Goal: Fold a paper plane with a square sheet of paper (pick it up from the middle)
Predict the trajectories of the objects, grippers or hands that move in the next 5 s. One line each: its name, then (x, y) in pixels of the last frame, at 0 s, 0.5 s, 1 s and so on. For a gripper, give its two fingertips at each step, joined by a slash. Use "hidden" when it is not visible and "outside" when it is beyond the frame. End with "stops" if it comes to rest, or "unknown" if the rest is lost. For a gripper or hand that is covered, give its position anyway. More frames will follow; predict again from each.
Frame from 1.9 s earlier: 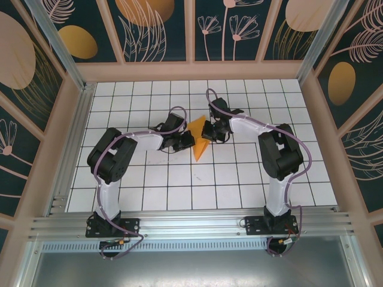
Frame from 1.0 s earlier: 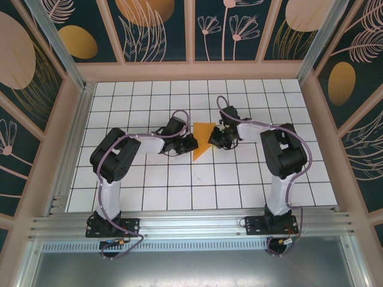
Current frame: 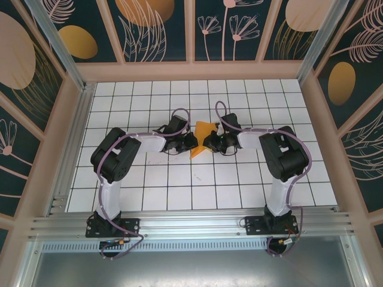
robot's right gripper: (203, 146)/(205, 147) (207, 146)/(207, 146) (207, 144)/(208, 144) (205, 143)/(207, 144) (203, 141)/(204, 142) (204, 142)/(204, 142) (205, 143)/(205, 143) (205, 143)/(205, 143) (204, 140)/(204, 141) (199, 136)/(201, 138) (196, 137)/(201, 140)

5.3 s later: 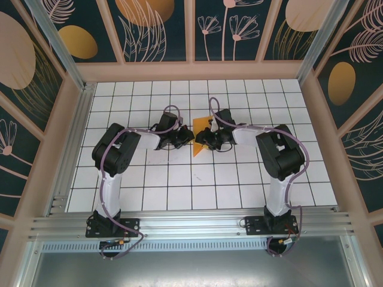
robot's left gripper: (194, 138)/(194, 138) (194, 139)/(194, 138) (194, 139)/(194, 139) (194, 139)/(194, 139) (194, 139)/(194, 138) (193, 140)/(194, 139) (193, 140)/(193, 140) (190, 141)/(191, 140) (193, 131)/(195, 129) (190, 140)/(193, 139) (192, 147)/(195, 145)
robot's right gripper: (196, 142)/(201, 145) (200, 137)/(204, 139) (198, 134)/(200, 136) (196, 135)/(197, 136) (196, 138)/(197, 139) stops

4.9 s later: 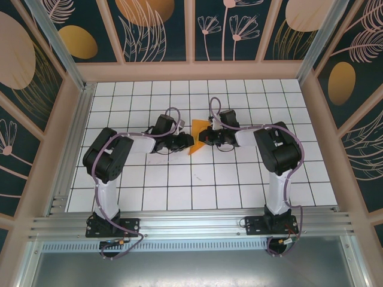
robot's left gripper: (192, 145)/(195, 143) (192, 149)/(195, 148) (192, 149)/(193, 148) (191, 149)/(192, 149) (191, 149)/(192, 149) (192, 136)/(195, 135) (194, 131)/(198, 130) (197, 131)/(197, 131) (197, 133)/(197, 133) (200, 128)/(201, 128) (199, 130)/(201, 129)
robot's right gripper: (197, 139)/(198, 139) (198, 140)/(198, 140) (198, 139)/(199, 140) (200, 137)/(203, 139) (199, 137)/(201, 138) (199, 137)/(201, 138) (199, 137)/(201, 138) (199, 137)/(201, 138) (205, 137)/(208, 138) stops

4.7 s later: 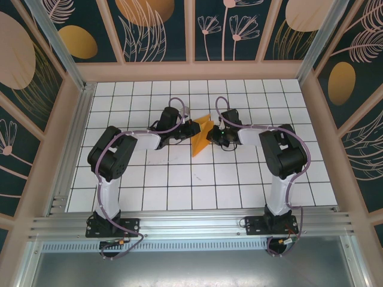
robot's left gripper: (200, 129)/(201, 129) (196, 132)/(201, 130) (183, 136)/(188, 133) (183, 137)/(188, 134) (183, 137)/(188, 134) (183, 138)/(188, 135) (183, 138)/(188, 135) (183, 139)/(189, 136) (197, 142)/(200, 141) (201, 139)/(203, 138) (199, 139)/(202, 138)

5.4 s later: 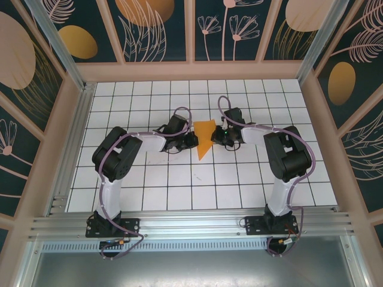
robot's left gripper: (196, 143)/(197, 143) (196, 142)/(196, 142) (196, 142)/(197, 142) (196, 142)/(197, 142) (196, 142)/(197, 142) (196, 142)/(197, 142) (194, 142)/(194, 142) (193, 139)/(196, 137) (195, 134)/(199, 132) stops
robot's right gripper: (213, 139)/(213, 140) (204, 136)/(207, 138) (200, 134)/(203, 136) (199, 137)/(202, 139) (199, 139)/(200, 139) (200, 142)/(201, 142) (200, 142)/(201, 143) (200, 142)/(201, 143) (200, 142)/(201, 143) (200, 142)/(201, 143) (202, 137)/(205, 139)

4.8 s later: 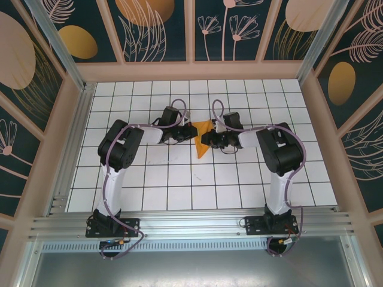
robot's right gripper: (200, 141)/(202, 142) (205, 141)/(208, 142) (205, 141)/(208, 143) (205, 141)/(208, 142) (205, 140)/(208, 142) (204, 140)/(208, 141) (204, 136)/(208, 137) (198, 138)/(200, 138) (199, 147)/(200, 147) stops

